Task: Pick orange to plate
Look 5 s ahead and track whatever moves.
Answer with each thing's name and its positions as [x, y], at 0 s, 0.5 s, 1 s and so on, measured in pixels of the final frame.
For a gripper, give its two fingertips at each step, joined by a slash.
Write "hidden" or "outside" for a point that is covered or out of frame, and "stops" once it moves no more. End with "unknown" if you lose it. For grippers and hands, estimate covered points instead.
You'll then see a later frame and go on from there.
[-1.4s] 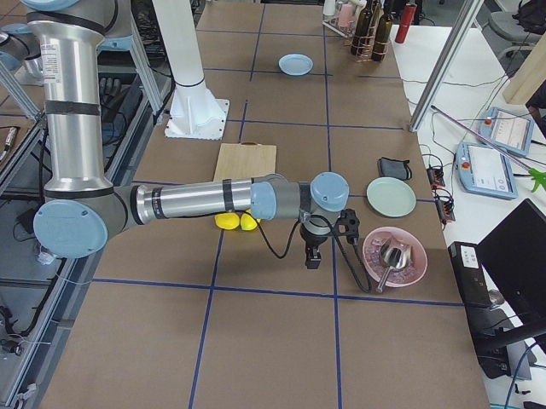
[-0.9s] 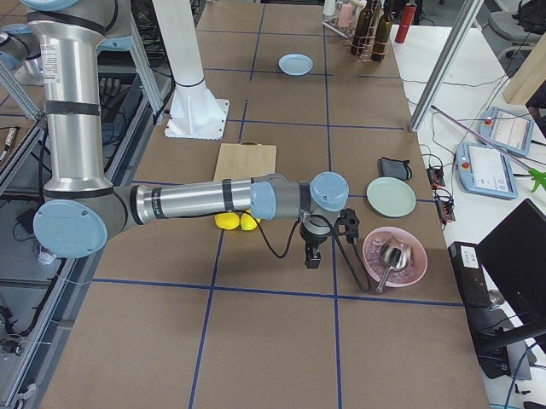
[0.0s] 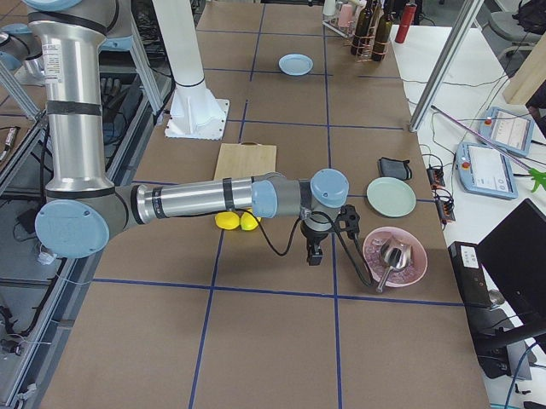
light blue plate: [295, 65] [295, 65] [295, 65] [295, 65] [295, 65] [295, 67] [296, 85] [298, 103] [298, 117] [297, 120] [296, 123]
robot's left gripper: [314, 4]/[308, 9] [307, 37]/[303, 43] [300, 52]/[298, 59] [299, 55]/[297, 60] [298, 57]/[296, 61] [297, 59]/[297, 60] [302, 62]/[302, 62] [304, 88]/[304, 88] [294, 110]/[294, 110] [291, 111]/[291, 112] [298, 97]/[300, 99]
robot's right gripper: [307, 232]/[310, 260] [307, 232]/[311, 259] [307, 232]/[311, 259] [307, 231]/[311, 259] [307, 231]/[311, 258] [307, 231]/[311, 258] [307, 231]/[311, 258] [307, 231]/[311, 259] [307, 231]/[311, 259] [309, 227]/[314, 254] [311, 204]/[314, 228]

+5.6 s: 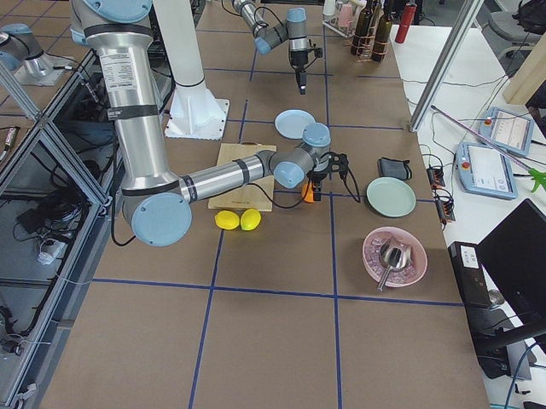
orange: [311, 193] [311, 193] [311, 193] [311, 193] [311, 182] [307, 142] [301, 124] [298, 120] stops
robot's left gripper: [300, 94]/[302, 96] [300, 94]/[302, 96] [300, 93]/[301, 95] [299, 92]/[301, 94] [299, 91]/[301, 92] [302, 76]/[303, 76] [308, 64]/[309, 64] stops
robot's right gripper: [316, 180]/[317, 200] [313, 179]/[313, 198] [310, 181]/[311, 199] [311, 184]/[312, 203] [311, 183]/[312, 198] [307, 133]/[304, 148] [303, 115]/[299, 128] [300, 117]/[296, 129] [299, 117]/[296, 130] [299, 109]/[294, 125] [301, 115]/[294, 133]

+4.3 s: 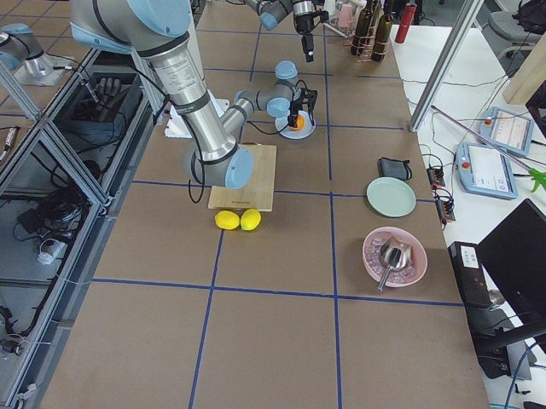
robot's left gripper: [308, 64]/[310, 63] [308, 65]/[310, 64] [313, 61]/[313, 62] [321, 39]/[319, 42] [323, 3]/[319, 7] outside outside outside outside outside outside
robot's right gripper: [300, 112]/[295, 127] [297, 110]/[291, 128] [312, 134]/[305, 155] [321, 190]/[321, 215] [320, 227]/[324, 255] [319, 232]/[324, 261] [315, 235]/[321, 263] [311, 231]/[317, 259] [315, 223]/[322, 250] stops

